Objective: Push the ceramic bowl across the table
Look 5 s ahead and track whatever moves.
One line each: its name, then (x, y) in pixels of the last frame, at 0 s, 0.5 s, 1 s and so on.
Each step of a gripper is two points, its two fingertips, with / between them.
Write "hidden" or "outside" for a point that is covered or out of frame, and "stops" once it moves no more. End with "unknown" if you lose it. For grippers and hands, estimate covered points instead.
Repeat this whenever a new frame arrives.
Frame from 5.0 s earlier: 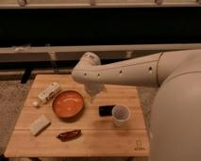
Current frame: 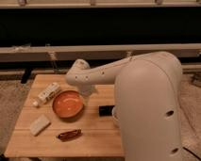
robot's right gripper: (84, 103)/(95, 91) (84, 104)/(94, 91) (83, 104)/(94, 91) (83, 105)/(93, 92) (82, 105)/(92, 92) (82, 106)/(92, 93) (82, 106)/(92, 93) stops

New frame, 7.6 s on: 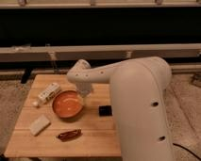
robot's right gripper: (81, 103)/(90, 91) (79, 102)/(88, 90) (78, 104)/(86, 91) (79, 104)/(87, 92) (79, 104)/(87, 92) stops

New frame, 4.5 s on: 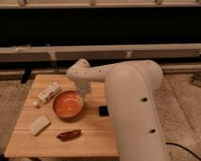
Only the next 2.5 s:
orange ceramic bowl: (68, 105) (70, 105) (72, 105) (74, 106) (77, 107) (80, 108)
robot's right gripper: (80, 105)/(88, 93) (80, 105)/(88, 94) (83, 107)/(91, 95) (86, 108)/(95, 97) (89, 110)/(99, 99) (92, 112)/(102, 102)

